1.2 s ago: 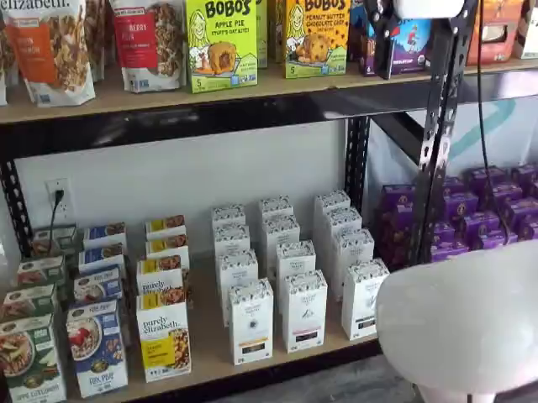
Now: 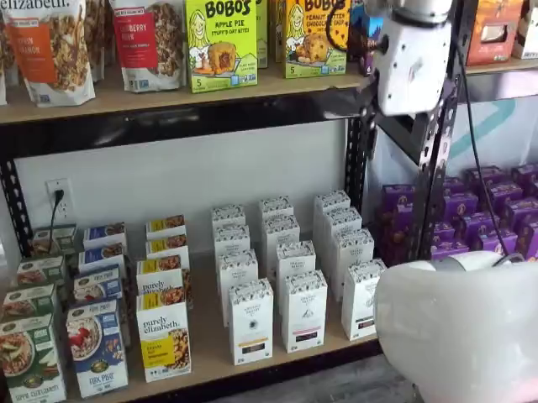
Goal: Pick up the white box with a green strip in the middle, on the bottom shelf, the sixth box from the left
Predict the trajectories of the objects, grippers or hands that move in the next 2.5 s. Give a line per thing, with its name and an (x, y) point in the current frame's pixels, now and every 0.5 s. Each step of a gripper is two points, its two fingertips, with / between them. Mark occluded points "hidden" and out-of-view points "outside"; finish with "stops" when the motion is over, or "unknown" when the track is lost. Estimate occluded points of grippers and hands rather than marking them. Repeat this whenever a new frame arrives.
black two-finger robot gripper: (370, 160)/(425, 154) (363, 203)/(415, 198) (355, 247)/(405, 241) (352, 266)/(399, 259) (349, 279)/(395, 271) (346, 289)/(391, 280)

